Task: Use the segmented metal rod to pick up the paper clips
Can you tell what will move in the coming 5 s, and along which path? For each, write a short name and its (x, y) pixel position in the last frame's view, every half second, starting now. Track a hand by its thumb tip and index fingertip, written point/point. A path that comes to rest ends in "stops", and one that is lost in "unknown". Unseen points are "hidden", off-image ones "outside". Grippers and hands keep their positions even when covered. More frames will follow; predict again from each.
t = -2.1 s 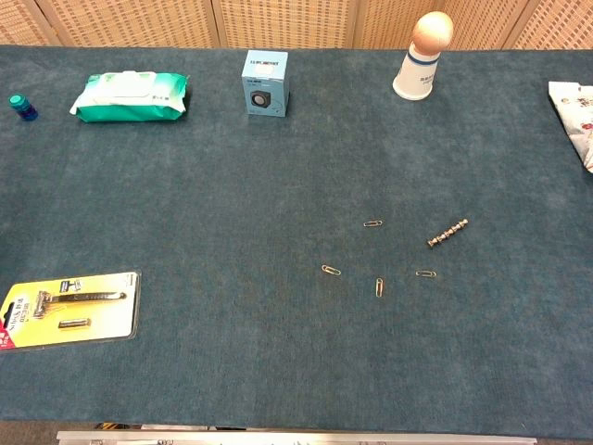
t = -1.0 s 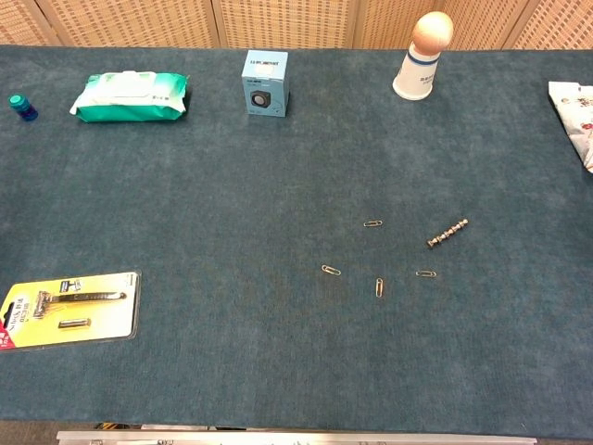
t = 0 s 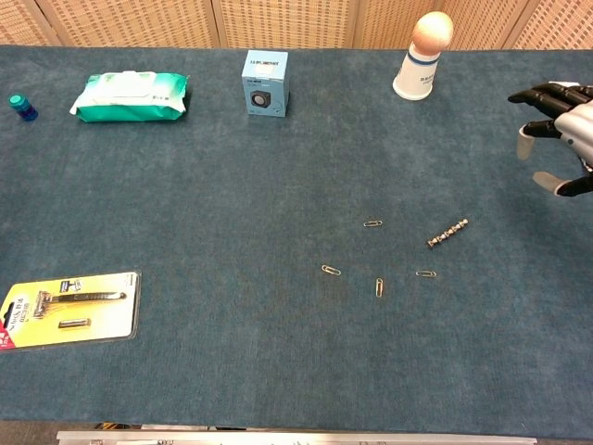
five-fingered robot hand: (536, 176)/(524, 158) (515, 199)/(502, 182) (500, 215)/(487, 199) (493, 217)/(482, 204) (492, 213)/(484, 202) (482, 222)/(473, 212) (475, 226)/(467, 216) (469, 228)/(458, 216) (465, 230)/(453, 218) (463, 231)/(453, 221) (462, 232)/(457, 224)

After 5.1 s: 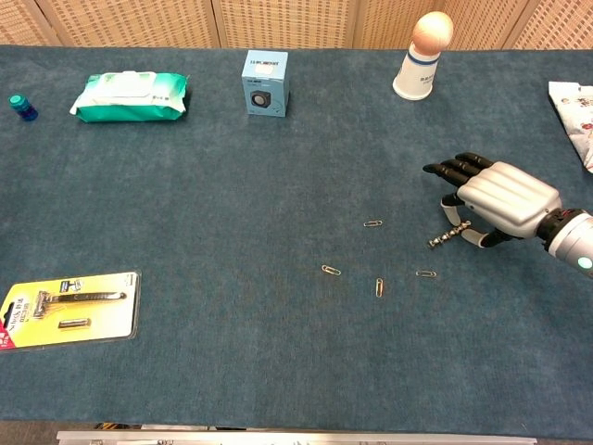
segmented metal rod: (449, 234) (451, 233) (452, 234) (452, 239) (452, 247) (453, 256) (445, 264) (425, 266) (409, 266) (403, 268) (401, 258)
paper clip: (426, 273) (426, 273) (426, 273) (426, 273) (426, 273) (426, 273) (421, 273) (402, 275) (388, 275) (381, 277) (380, 267)
paper clip: (379, 287) (379, 287) (379, 287) (379, 287) (379, 287) (379, 287) (379, 287) (379, 287) (379, 287) (379, 287) (379, 275)
five-fingered robot hand: (462, 233)/(458, 224) (464, 231)/(460, 222) (467, 232)/(463, 223) (467, 239)/(462, 230) (466, 249)/(462, 240) (467, 259)/(462, 250) (459, 267)/(453, 258) (438, 269)/(432, 261) (423, 268)/(416, 261) (415, 270)/(409, 263) (415, 260)/(408, 253)

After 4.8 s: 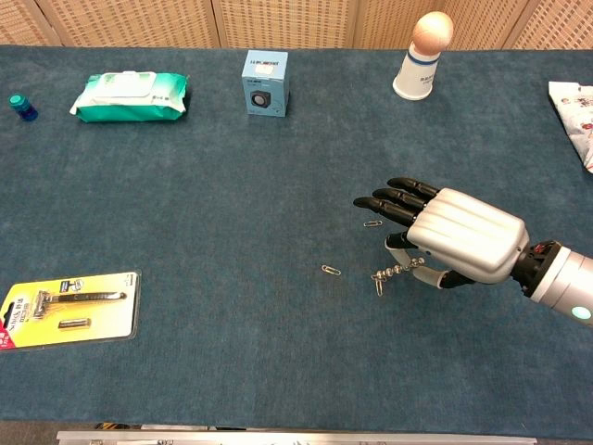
segmented metal rod: (400, 269) (403, 241) (403, 214) (402, 206) (401, 207) (398, 211) (399, 210) (412, 206) (434, 202) (439, 206) (459, 206)
paper clip: (379, 278) (381, 249) (380, 223) (381, 215) (381, 215) (378, 220) (380, 220) (392, 215) (411, 210) (419, 214) (435, 219)
paper clip: (379, 286) (380, 259) (379, 232) (379, 223) (379, 223) (377, 228) (379, 228) (390, 222) (410, 217) (417, 221) (433, 222)
paper clip: (372, 223) (372, 223) (372, 223) (372, 223) (372, 223) (373, 223) (375, 218) (386, 212) (407, 206) (413, 210) (430, 214)
five-fingered robot hand: (413, 271)/(407, 264) (417, 244)/(410, 236) (416, 217)/(410, 209) (415, 210)/(409, 201) (413, 210)/(408, 202) (410, 214)/(404, 207) (411, 213)/(405, 206) (424, 210)/(419, 201) (446, 206)/(442, 197) (451, 209)/(448, 200) (463, 205)/(454, 192)

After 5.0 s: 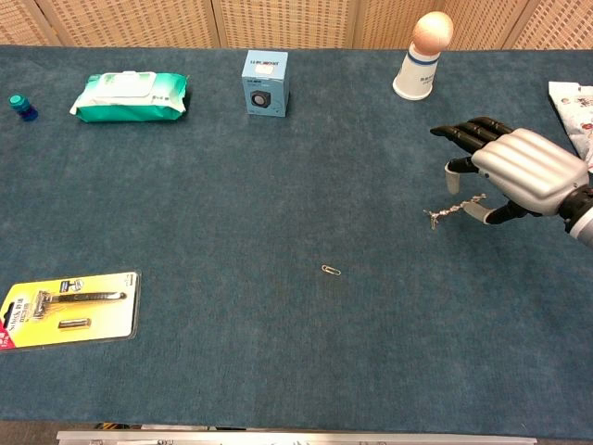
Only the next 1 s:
five-fingered robot hand: (463, 205)/(454, 192) (498, 185)/(485, 162) outside

